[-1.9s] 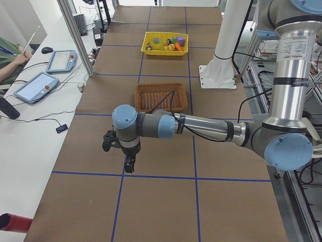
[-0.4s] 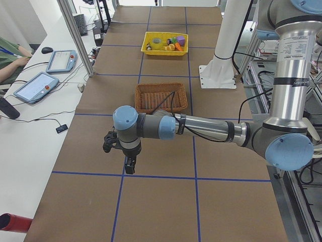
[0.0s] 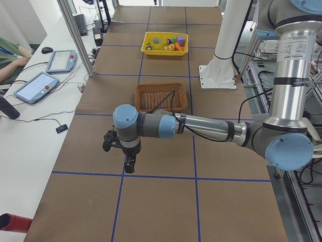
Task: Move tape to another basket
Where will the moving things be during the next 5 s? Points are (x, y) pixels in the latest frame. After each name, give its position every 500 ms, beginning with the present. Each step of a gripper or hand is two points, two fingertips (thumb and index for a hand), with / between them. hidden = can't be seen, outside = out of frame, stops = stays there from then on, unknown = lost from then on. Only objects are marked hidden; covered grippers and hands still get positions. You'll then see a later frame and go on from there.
yellow tape roll: (157, 43) (157, 43) (157, 43) (157, 43) (157, 43) (157, 43) (157, 43) (155, 41) (152, 38) (149, 34) (149, 32)
left gripper: (129, 173)/(130, 170) (128, 167)/(130, 165) (127, 162)/(129, 159) (127, 156)/(128, 154) (127, 155)/(128, 153) (126, 155)/(128, 152) (126, 155)/(128, 152) (125, 150)/(126, 147) (123, 140)/(124, 138) (121, 131)/(122, 128) (124, 114)/(126, 112)
right gripper: outside outside outside (150, 24)/(150, 23) (154, 32)/(154, 30) (156, 37)/(156, 35) (157, 40)/(157, 38) (155, 39)/(155, 37) (152, 35)/(152, 33) (148, 31)/(148, 29) (149, 28)/(150, 27)

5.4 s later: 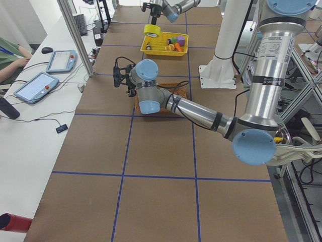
yellow tape roll: (152, 31) (161, 32) (168, 32) (169, 33) (171, 34) (172, 34) (173, 35) (168, 36) (157, 39) (151, 40) hidden
left gripper: (131, 96)/(132, 95) (147, 50)/(147, 47) (159, 32)/(158, 27) (162, 32)/(162, 27) (165, 32)/(165, 27) (169, 32)/(168, 28) (171, 32)/(170, 29) (168, 34)/(167, 31) (160, 38)/(159, 35) (151, 45)/(152, 43) (143, 57)/(144, 55)
right gripper: (153, 27)/(153, 25) (162, 26)/(162, 24) (167, 27)/(167, 24) (169, 27)/(169, 25) (170, 28)/(170, 26) (171, 29)/(171, 26) (171, 29)/(171, 26) (165, 28)/(166, 25) (155, 24)/(156, 22) (145, 18)/(145, 17) (134, 9)/(135, 8)

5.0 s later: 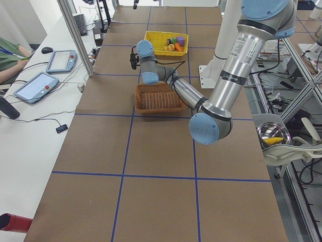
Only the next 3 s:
left gripper: (143, 56)/(144, 54) (150, 70)/(150, 68) (156, 84)/(156, 82) (157, 92)/(158, 90) (149, 98)/(150, 96) (137, 128)/(140, 125) (124, 157)/(129, 155)
right gripper: (134, 9)/(135, 8) (138, 10)/(139, 8) (142, 10)/(143, 9) (146, 10)/(147, 8) (150, 9)/(150, 7) outside outside
hand on the left: (25, 60)/(29, 60) (25, 60)/(29, 60) (25, 60)/(29, 60) (25, 60)/(29, 60) (24, 59)/(29, 60) (21, 56)/(25, 58) (17, 52)/(21, 56)

